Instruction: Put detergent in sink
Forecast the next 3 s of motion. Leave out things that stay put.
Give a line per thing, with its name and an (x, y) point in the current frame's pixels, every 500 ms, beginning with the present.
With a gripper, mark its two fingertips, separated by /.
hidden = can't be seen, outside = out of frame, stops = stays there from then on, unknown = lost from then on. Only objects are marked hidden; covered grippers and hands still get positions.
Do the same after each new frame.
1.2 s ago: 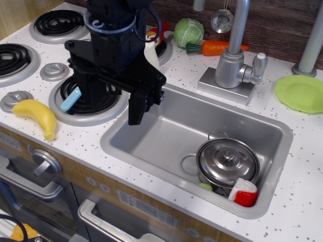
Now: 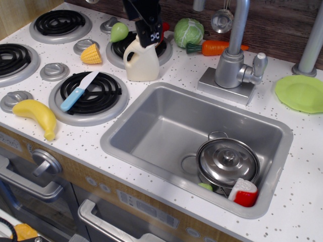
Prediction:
cream detergent jug: (142, 59) (142, 59) (142, 59) (144, 70) (146, 87) (148, 104) (149, 114)
black robot gripper: (147, 46)/(132, 20) (147, 43)/(138, 18) (145, 51)/(138, 29) (144, 68)/(138, 51) (147, 85)/(142, 71) (151, 102)/(146, 91) (153, 112)/(149, 103)

